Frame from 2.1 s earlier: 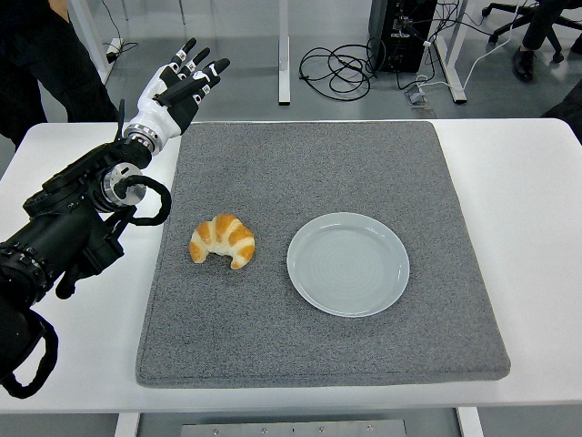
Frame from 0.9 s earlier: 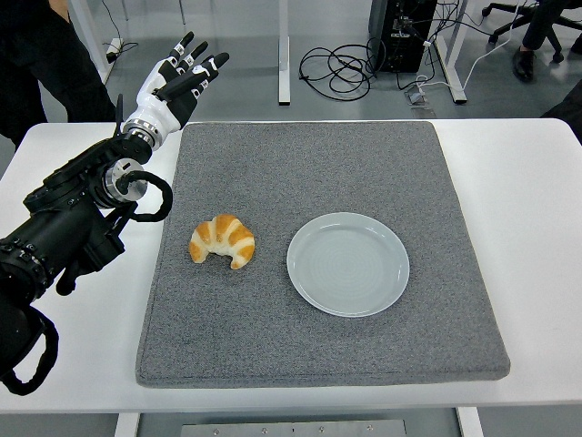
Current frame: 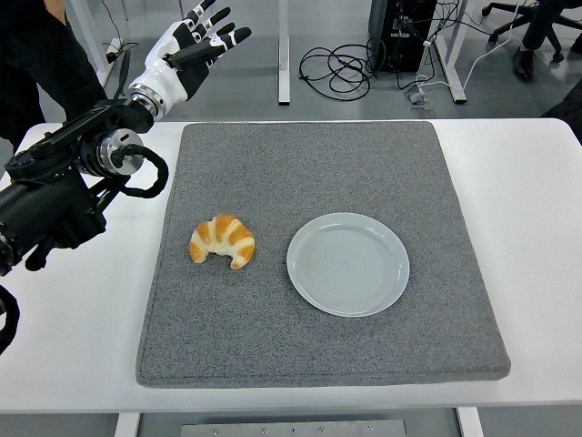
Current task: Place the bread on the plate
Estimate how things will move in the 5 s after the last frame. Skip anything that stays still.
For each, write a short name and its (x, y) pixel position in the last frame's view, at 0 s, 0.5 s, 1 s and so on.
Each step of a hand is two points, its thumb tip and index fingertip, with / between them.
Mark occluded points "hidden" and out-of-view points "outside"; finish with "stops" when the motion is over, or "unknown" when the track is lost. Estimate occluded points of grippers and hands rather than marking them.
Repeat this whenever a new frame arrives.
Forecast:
croissant: (222, 239) (222, 239) (222, 239) (222, 239) (222, 239) (222, 239) (222, 239) (222, 239) (222, 239) (235, 239) (228, 214)
pale round plate: (348, 264) (348, 264) (348, 264) (348, 264) (348, 264) (348, 264) (348, 264) (348, 264) (348, 264) (361, 262) (361, 262)
gray felt mat: (318, 257) (318, 257) (318, 257) (318, 257) (318, 257) (318, 257) (318, 257) (318, 257) (318, 257) (331, 256) (331, 256)
white and black robot hand: (250, 31)/(215, 0) (259, 90)/(245, 18) (239, 157)/(258, 60) (212, 216)/(254, 128) (206, 259)/(259, 183) (210, 266)/(258, 194) (215, 266)/(258, 195) (229, 260)/(265, 190) (228, 260)/(263, 192) (241, 260)/(270, 221) (233, 232)/(258, 206)

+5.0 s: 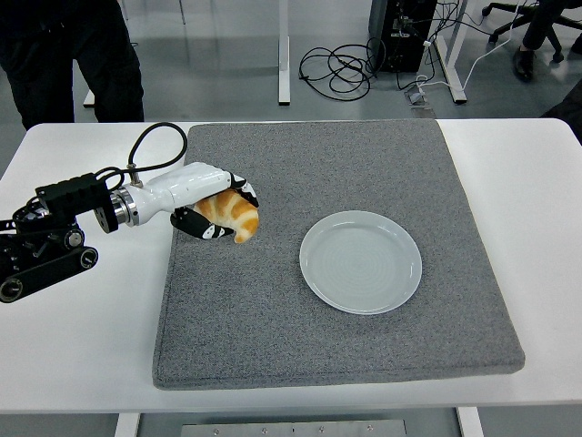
croissant: (227, 213) (215, 134) (210, 78) (218, 73) (341, 121) (422, 181) (421, 202) (384, 229) (346, 247) (342, 256) (340, 256)
white and black robot hand: (233, 231)/(257, 206) (222, 154)/(248, 126) (217, 101)/(248, 69) (226, 97)/(257, 64) (341, 141)/(381, 114) (417, 196)/(462, 177) (416, 214)/(459, 197) (380, 239)/(417, 223) (346, 259)/(376, 241) (342, 266)/(373, 250) (337, 270)/(384, 241)

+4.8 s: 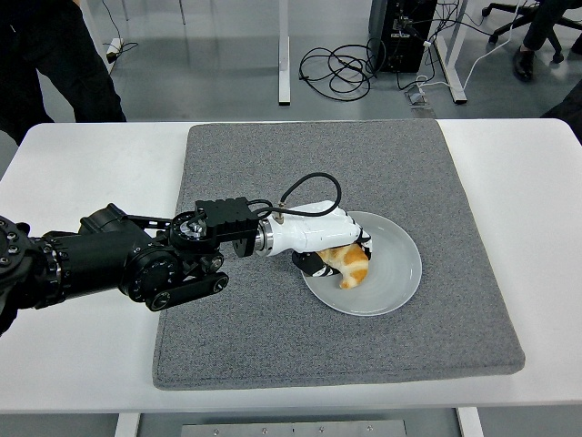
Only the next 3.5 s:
white and black robot hand: (337, 272)/(369, 258) (336, 268)/(404, 218) (358, 278)/(437, 232) (358, 205)/(444, 144) (378, 139)/(473, 56) (322, 69)/(306, 8) (289, 61)/(252, 0) (241, 56)/(196, 22)

